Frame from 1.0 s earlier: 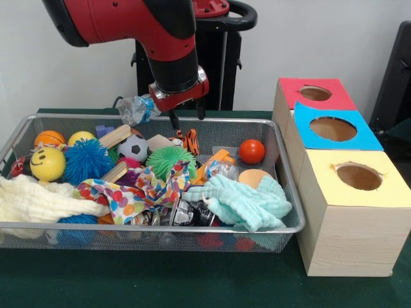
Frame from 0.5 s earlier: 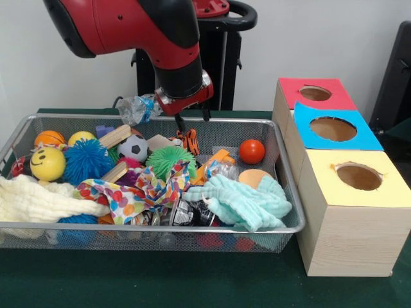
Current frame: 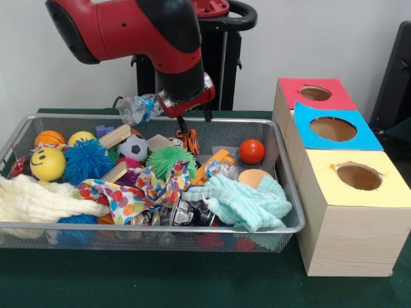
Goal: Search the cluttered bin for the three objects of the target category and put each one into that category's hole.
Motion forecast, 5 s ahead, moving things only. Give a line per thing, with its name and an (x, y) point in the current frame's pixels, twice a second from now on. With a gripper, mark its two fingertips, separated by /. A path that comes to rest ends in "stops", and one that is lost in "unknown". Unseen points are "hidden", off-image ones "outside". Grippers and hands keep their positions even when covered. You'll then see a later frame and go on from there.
crushed clear plastic bottle with blue label: (139, 109) (139, 109) (139, 109) (138, 109) (138, 110) (138, 110) (138, 110) (148, 104) (153, 106) stops
gripper: (206, 122)/(189, 131) (205, 123)/(189, 132) (205, 125)/(188, 134) (203, 131)/(187, 140) (203, 136)/(186, 145) (202, 136)/(186, 145) (202, 136)/(185, 145) (202, 136)/(185, 145) stops

